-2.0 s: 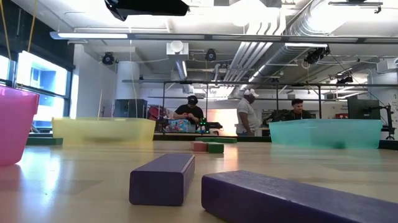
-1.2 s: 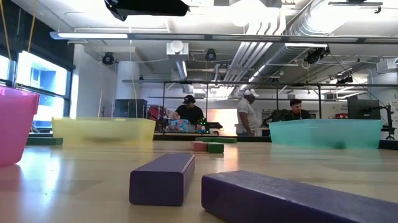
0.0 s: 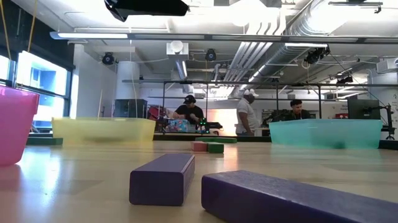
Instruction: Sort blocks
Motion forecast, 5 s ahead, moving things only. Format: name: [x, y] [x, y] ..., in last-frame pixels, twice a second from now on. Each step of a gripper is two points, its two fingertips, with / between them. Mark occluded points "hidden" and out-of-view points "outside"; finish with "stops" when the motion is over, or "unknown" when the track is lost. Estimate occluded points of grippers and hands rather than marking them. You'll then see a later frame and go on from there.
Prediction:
green block: hidden hidden [366, 115] [278, 81] [299, 114] [311, 137] [311, 141] stops
robot's left gripper: [188, 10]/outside [189, 11]/outside [189, 10]/outside [189, 10]/outside [189, 9]/outside [190, 12]/outside [190, 12]/outside [190, 13]/outside [194, 17]/[199, 0] [180, 27]/[151, 17] [166, 27]/[95, 22]
robot's right gripper: outside outside [348, 115]/[344, 116] [260, 82]/[263, 82] [315, 130]/[319, 129] [309, 136]/[316, 135] [295, 120]/[306, 119] [278, 73]/[285, 76] [273, 19]/[275, 31] [277, 37]/[276, 52] [276, 38]/[276, 55]

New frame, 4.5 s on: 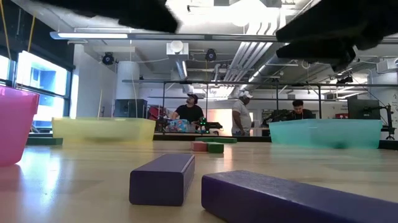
purple block: [163, 179] [163, 179] [163, 179] [163, 179] [165, 179] [195, 165] [208, 136] [174, 84] [125, 100] [118, 128] [117, 132]
robot's left gripper: [180, 27]/[151, 17] [166, 27]/[95, 22] [294, 18]/[279, 7] [221, 82]/[148, 85] [223, 173]/[147, 196] [210, 181]/[195, 184] [224, 136]/[222, 136] [171, 72]/[174, 72] [123, 100]/[125, 101] [117, 129]/[119, 130] [117, 132]/[123, 134]
robot's right gripper: [277, 37]/[276, 52] [276, 38]/[276, 55] [272, 39]/[273, 55] [275, 38]/[275, 55] [274, 39]/[275, 56] [275, 41]/[276, 58] [280, 39]/[280, 57] [281, 40]/[282, 57] [276, 45]/[278, 60] stops

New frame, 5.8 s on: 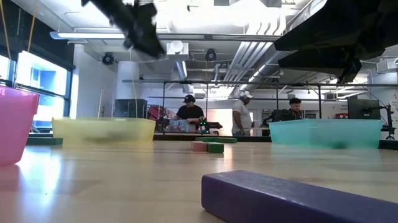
robot's left gripper: [158, 61]/[164, 58] outside outside [234, 56]/[253, 45] [182, 45]/[201, 45] [149, 38]/[164, 35] [140, 44]/[153, 40] [139, 43]/[152, 40] [139, 44]/[152, 41] [139, 48]/[151, 46] [140, 48]/[152, 46]
robot's right gripper: [276, 48]/[279, 63] [276, 48]/[279, 63] [276, 47]/[279, 63] [276, 51]/[278, 64] [221, 104]/[235, 105] [204, 140]/[219, 141] [221, 154]/[224, 153] [255, 133]/[255, 133] [239, 149]/[237, 139] [221, 139]/[213, 135] [224, 152]/[213, 149]

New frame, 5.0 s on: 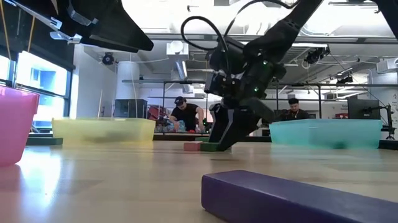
green block: [216, 147] [236, 121] [257, 96] [300, 54] [310, 97] [319, 131] [322, 141] stops
robot's left gripper: [140, 48]/[152, 46] [138, 47]/[150, 44] [138, 47]/[150, 44] [138, 47]/[150, 44] [140, 48]/[152, 46] [140, 48]/[152, 45] [140, 48]/[152, 45] [144, 49]/[158, 45] [161, 52]/[178, 45] [167, 82]/[182, 80] [112, 115]/[122, 117]
robot's right gripper: [224, 152]/[213, 149] [234, 162]/[232, 161] [256, 101]/[252, 101] [297, 55]/[299, 55] [314, 101]/[318, 100] [316, 128]/[320, 128] [314, 134]/[324, 135] [295, 104]/[303, 105] [288, 60]/[292, 65] [298, 75]/[299, 77] [297, 113]/[297, 108]

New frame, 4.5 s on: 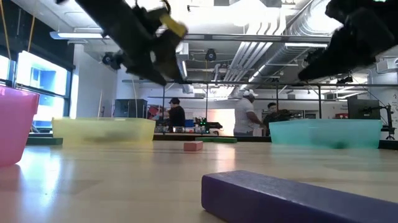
purple block: hidden hidden hidden hidden hidden hidden [83, 141] [103, 135] [121, 115] [122, 111] [114, 124]
robot's left gripper: [167, 82]/[182, 80] [112, 115]/[122, 117] [2, 100]/[7, 109] outside outside [58, 135]/[63, 140] [87, 135]/[90, 139] [93, 147]/[94, 149] [132, 99]/[133, 100] [110, 119]/[112, 119] [104, 132]/[107, 134]
robot's right gripper: [298, 75]/[299, 77] [297, 113]/[297, 108] [295, 112]/[295, 106] [294, 111]/[295, 105] [290, 105]/[292, 102] [287, 100]/[290, 100] [284, 100]/[288, 100] [281, 96]/[287, 100] [282, 64]/[285, 78] [281, 58]/[284, 74] [282, 59]/[285, 74]

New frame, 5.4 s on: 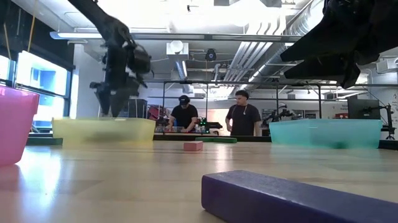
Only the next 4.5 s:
green block: [225, 141] [225, 141] [225, 141] [225, 141] [225, 141] [232, 129] [239, 118] [255, 115] [286, 124] [316, 134]
robot's left gripper: [105, 116]/[113, 118] [151, 80]/[156, 78] [174, 27]/[175, 15] [173, 19]/[176, 7] [173, 19]/[177, 6] [174, 19]/[177, 6] [172, 25]/[176, 12] [169, 25]/[171, 11] stops
robot's right gripper: [282, 59]/[285, 74] [292, 50]/[294, 65] [263, 55]/[269, 64] [219, 82]/[227, 84] [220, 127]/[228, 126] [229, 144]/[236, 143] [236, 138]/[238, 137] [285, 99]/[286, 98] [324, 116]/[327, 114] [333, 135]/[338, 133]

